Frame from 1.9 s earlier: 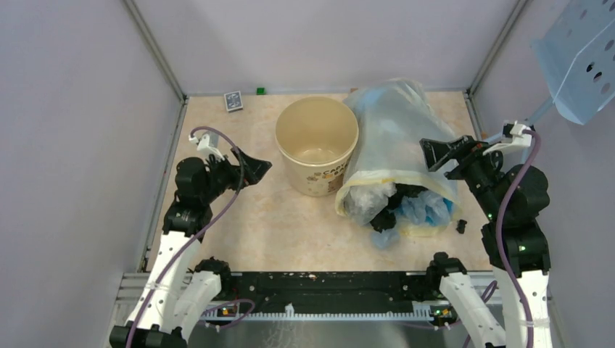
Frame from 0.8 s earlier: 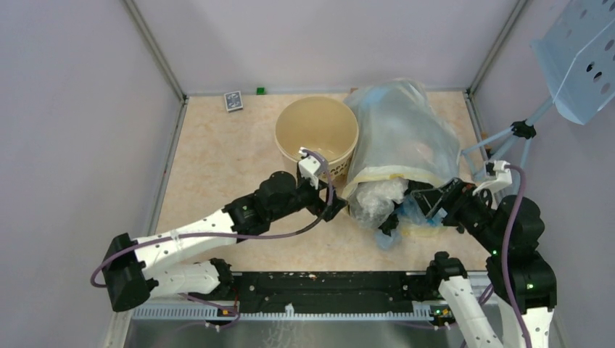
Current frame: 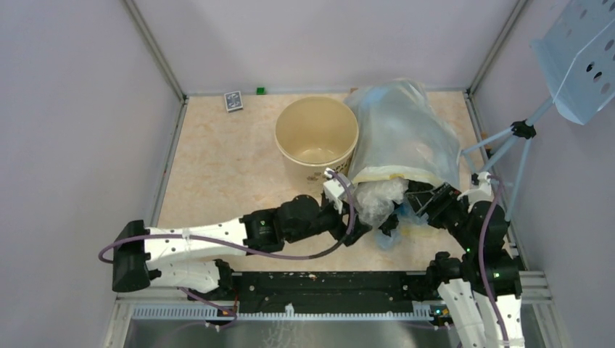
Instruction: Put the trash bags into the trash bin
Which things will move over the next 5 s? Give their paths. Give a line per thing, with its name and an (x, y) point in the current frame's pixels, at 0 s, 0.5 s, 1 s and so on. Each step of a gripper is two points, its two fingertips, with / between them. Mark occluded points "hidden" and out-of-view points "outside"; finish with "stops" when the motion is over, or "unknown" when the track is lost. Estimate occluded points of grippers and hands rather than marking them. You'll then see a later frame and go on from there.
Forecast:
black trash bag: (404, 200) (404, 190) (407, 165) (411, 134) (410, 140) (421, 150) (436, 156) (437, 155) (386, 173) (343, 197) (339, 209)
beige trash bin: (316, 145) (316, 145) (314, 140) (306, 128) stops
large translucent sack with yellow rim: (402, 154) (403, 150) (409, 136) (417, 117) (416, 116) (415, 116) (414, 116) (413, 116) (410, 117) stops
crumpled blue plastic bags: (414, 214) (410, 208) (407, 188) (405, 164) (403, 168) stops
crumpled clear plastic bag: (378, 201) hidden hidden hidden hidden hidden hidden (388, 133) (384, 133) stops
robot's left gripper: (355, 209)/(372, 226) (370, 206)/(385, 213) (384, 148)/(396, 149) (383, 115)/(396, 115) (379, 123)/(395, 124) (380, 124)/(396, 125) (376, 135)/(397, 140) (360, 154)/(383, 162) (322, 176)/(342, 189) (315, 178)/(339, 193) (320, 176)/(341, 195)
robot's right gripper: (407, 192)/(420, 199) (417, 179)/(423, 183) (427, 158)/(427, 158) (434, 133)/(434, 133) (430, 152)/(430, 152) (441, 111)/(441, 111) (470, 113)/(470, 113) (438, 113)/(438, 113) (388, 135)/(388, 135) (346, 170)/(346, 170) (343, 179)/(343, 179)

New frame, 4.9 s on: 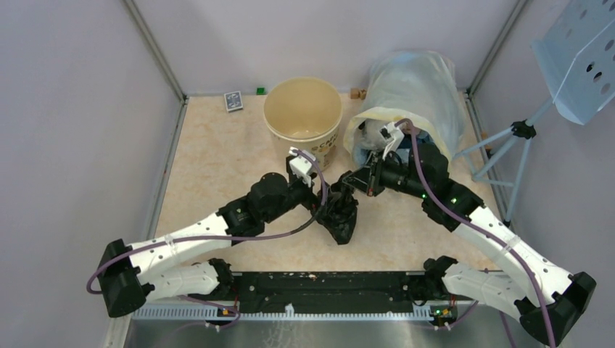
black trash bag: (338, 210) (342, 203) (331, 199) (333, 192) (330, 180) (323, 182) (316, 199) (308, 206) stops
robot's left gripper: (318, 175)/(341, 193) (332, 183)/(332, 183) (328, 179)/(328, 179) (328, 164)/(328, 164) (300, 138)/(300, 138) (273, 156)/(273, 156) (277, 160)/(277, 160) (284, 151)/(284, 151) (276, 156)/(289, 157) (269, 170)/(282, 171) (277, 193)/(289, 191)
robot's right gripper: (343, 179)/(343, 179) (345, 184)/(361, 176) (357, 208)/(374, 199) (344, 206)/(356, 198) (358, 197)/(358, 197) (362, 193)/(362, 193) (337, 219)/(337, 219) (325, 257)/(332, 243) (328, 218)/(340, 208) (319, 190)/(328, 185) (324, 202)/(328, 200)

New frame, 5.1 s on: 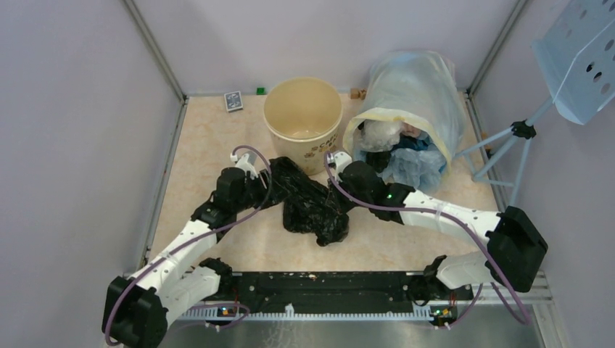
black trash bag: (308, 202) (311, 205) (312, 205) (313, 205) (310, 202) (303, 205) (302, 211) (298, 216) (289, 216) (283, 216) (296, 205)
robot's left gripper: (280, 195)/(290, 192) (285, 199)/(294, 195) (289, 198)/(296, 194) (294, 191)/(295, 191) (296, 171)/(296, 171) (299, 175)/(299, 175) (301, 186)/(301, 186) (296, 193)/(296, 193) (277, 184)/(277, 184) (288, 185)/(288, 185) (290, 181)/(290, 181)
robot's right gripper: (327, 202)/(327, 202) (332, 206)/(332, 206) (333, 206)/(333, 206) (332, 207)/(332, 207) (319, 214)/(319, 214) (311, 220)/(314, 216) (330, 204)/(341, 197) (317, 213)/(327, 208) (316, 204)/(316, 204) (310, 223)/(319, 215) (298, 218)/(298, 218)

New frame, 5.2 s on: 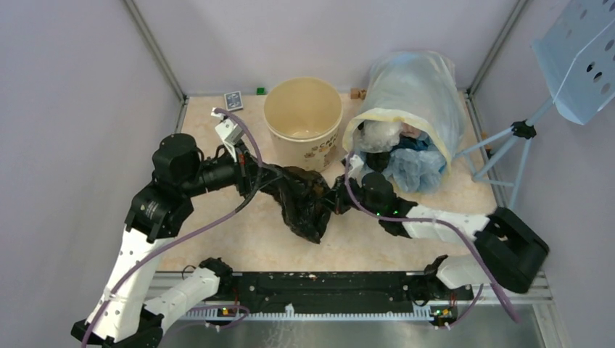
black trash bag: (301, 200) (332, 186) (328, 194) (311, 205) (310, 206) (309, 206) (308, 206) (306, 206) (298, 203) stops
robot's left gripper: (283, 172)/(283, 172) (260, 194)/(260, 194) (248, 187)/(248, 187) (285, 183)/(299, 193) (315, 185)/(330, 205) (324, 187)/(324, 187) (320, 174)/(320, 174) (314, 171)/(314, 171) (313, 170)/(313, 170) (315, 171)/(315, 171) (293, 163)/(295, 163)
robot's right gripper: (317, 199)/(317, 199) (385, 183)/(385, 183) (378, 185)/(391, 184) (350, 204)/(360, 198) (350, 210)/(365, 201) (353, 215)/(370, 208) (337, 218)/(351, 207) (327, 224)/(329, 219) (321, 226)/(325, 217) (318, 218)/(325, 207) (332, 203)/(332, 203)

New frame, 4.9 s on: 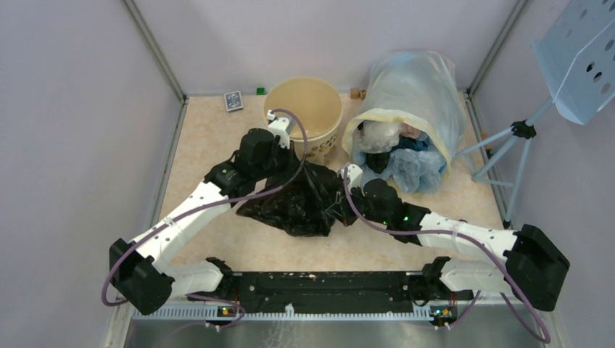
black trash bag: (295, 201) (308, 197) (310, 194) (309, 196) (308, 194) (313, 193) (318, 196) (324, 202) (325, 207) (316, 178) (309, 143)
robot's left gripper: (302, 165)/(302, 165) (275, 160)/(291, 164) (308, 206)/(312, 209) (317, 196)/(329, 200) (322, 200)/(329, 200) (318, 197)/(327, 196) (303, 181)/(319, 184) (280, 187)/(304, 193) (295, 189)/(299, 190) (284, 154)/(284, 154) (280, 105)/(280, 105)
robot's right gripper: (327, 209)/(327, 209) (351, 181)/(351, 181) (347, 181)/(347, 181) (344, 184)/(344, 184) (331, 184)/(331, 184) (335, 169)/(337, 170) (348, 184)/(348, 184) (367, 196)/(367, 196) (377, 200)/(377, 200) (377, 169)/(377, 169) (369, 111)/(369, 111)

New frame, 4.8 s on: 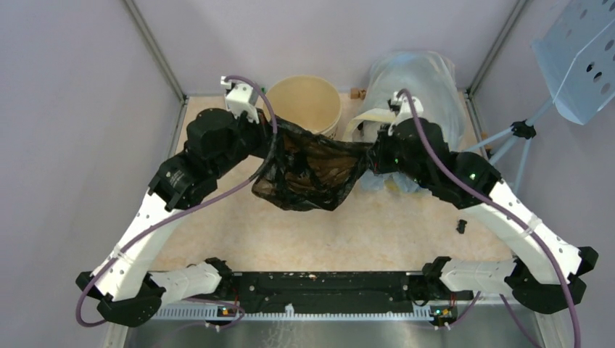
black trash bag: (308, 167) (309, 115) (302, 118) (297, 112) (297, 107) stops
robot's left gripper: (282, 130)/(282, 130) (272, 75)/(272, 75) (285, 95)/(285, 95) (260, 93)/(260, 93) (262, 88)/(262, 88) (261, 84)/(261, 84) (262, 87)/(262, 87) (262, 86)/(262, 86) (262, 86)/(262, 86) (263, 83)/(263, 83) (289, 89)/(289, 89)
robot's right gripper: (369, 151)/(369, 151) (357, 78)/(357, 78) (327, 96)/(327, 96) (326, 82)/(326, 82) (325, 79)/(337, 80) (344, 106)/(357, 108) (333, 124)/(342, 127) (319, 123)/(327, 126) (324, 121)/(324, 121) (312, 101)/(312, 101) (307, 116)/(307, 116)

